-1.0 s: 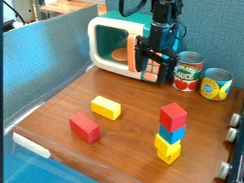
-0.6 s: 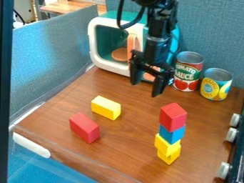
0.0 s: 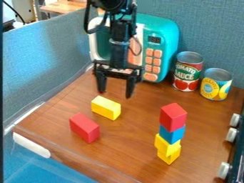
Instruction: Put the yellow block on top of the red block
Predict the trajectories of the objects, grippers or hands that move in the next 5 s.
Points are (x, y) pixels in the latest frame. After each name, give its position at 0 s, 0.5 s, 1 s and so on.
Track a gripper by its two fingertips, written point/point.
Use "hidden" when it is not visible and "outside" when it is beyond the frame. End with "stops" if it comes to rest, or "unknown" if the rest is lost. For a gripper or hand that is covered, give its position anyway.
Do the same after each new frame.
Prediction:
yellow rectangular block: (106, 108) (106, 108) (106, 108) (105, 109) (105, 109) (105, 109) (105, 110) (112, 92) (103, 97) (94, 102) (93, 106)
black robot gripper: (102, 92)/(128, 97) (107, 103)/(129, 103) (105, 110)/(122, 104) (96, 108)/(114, 103) (93, 108)/(112, 103) (95, 110)/(113, 106) (99, 113)/(113, 108) (103, 96)/(119, 92) (94, 100)/(111, 97) (85, 103)/(103, 102) (84, 107)/(102, 107)

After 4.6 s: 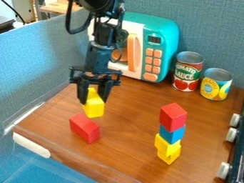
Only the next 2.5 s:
yellow rectangular block: (93, 103) (93, 106) (94, 110) (94, 113) (90, 114) (87, 115)
black robot gripper: (83, 104)/(102, 103) (84, 108)/(103, 108) (84, 112)/(103, 112) (83, 116)/(103, 115) (80, 116)/(100, 116) (76, 117)/(96, 116)

